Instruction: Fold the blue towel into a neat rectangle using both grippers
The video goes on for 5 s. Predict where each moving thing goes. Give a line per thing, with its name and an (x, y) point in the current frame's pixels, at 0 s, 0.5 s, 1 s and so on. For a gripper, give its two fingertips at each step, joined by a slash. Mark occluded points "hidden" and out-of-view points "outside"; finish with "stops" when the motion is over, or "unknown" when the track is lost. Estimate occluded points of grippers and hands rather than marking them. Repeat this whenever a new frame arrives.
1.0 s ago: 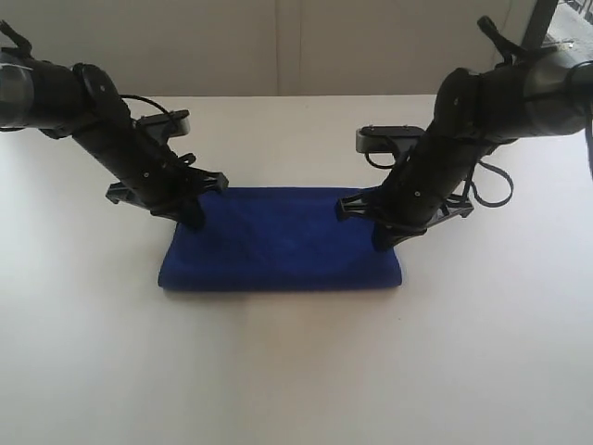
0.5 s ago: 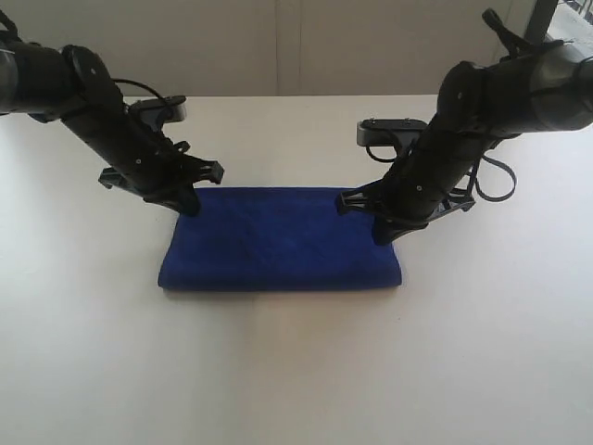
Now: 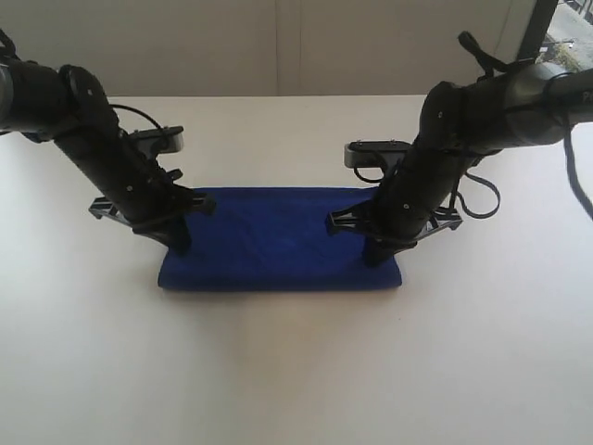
robot's left gripper: (187, 244)/(189, 244) (182, 234)/(185, 233) (64, 218)/(68, 217) outside outside outside outside outside outside outside outside
robot's right gripper: (368, 259)/(368, 259) (366, 240)/(367, 240) (451, 227)/(451, 227) (556, 187)/(556, 187) outside outside outside outside outside outside outside

